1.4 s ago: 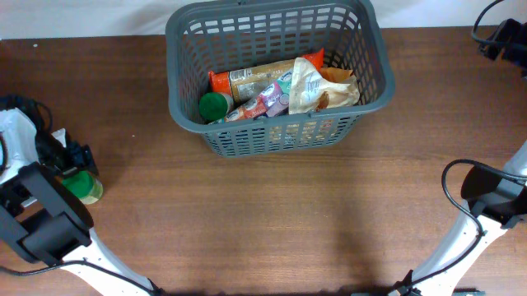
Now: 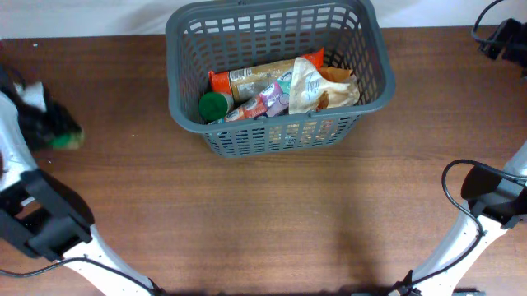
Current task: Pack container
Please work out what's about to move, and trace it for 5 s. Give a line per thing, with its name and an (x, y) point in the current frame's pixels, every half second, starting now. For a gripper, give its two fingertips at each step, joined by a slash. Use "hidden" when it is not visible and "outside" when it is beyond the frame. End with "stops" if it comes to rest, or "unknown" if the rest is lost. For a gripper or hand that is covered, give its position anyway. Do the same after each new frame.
green-lidded jar: (66, 137) (136, 80) (228, 83) stops
robot's left gripper: (59, 139)/(78, 129) (199, 8)/(217, 30) (219, 59)/(236, 93) (60, 1)/(121, 12) (10, 38)/(67, 29) (10, 38)/(67, 29) (10, 39)/(68, 29) (10, 39)/(68, 29) (10, 39)/(68, 29) (86, 85)/(145, 88) (124, 155)/(177, 157)
robot's right gripper: (483, 49)/(524, 70) (483, 49)/(524, 70) (483, 49)/(524, 70) (483, 49)/(524, 70) (450, 43)/(492, 59) (437, 23)/(510, 16) (404, 172)/(456, 174) (384, 189)/(428, 191) stops

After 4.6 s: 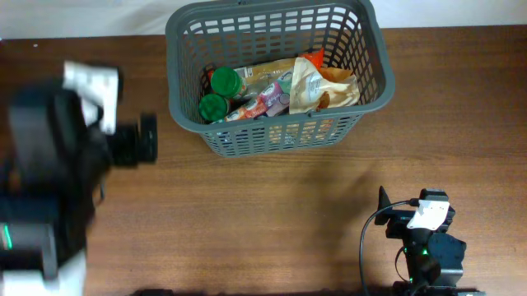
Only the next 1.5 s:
robot's left gripper: (89, 111)/(149, 114) (133, 164)/(183, 166) (143, 178)/(189, 180) (146, 181)/(191, 184)

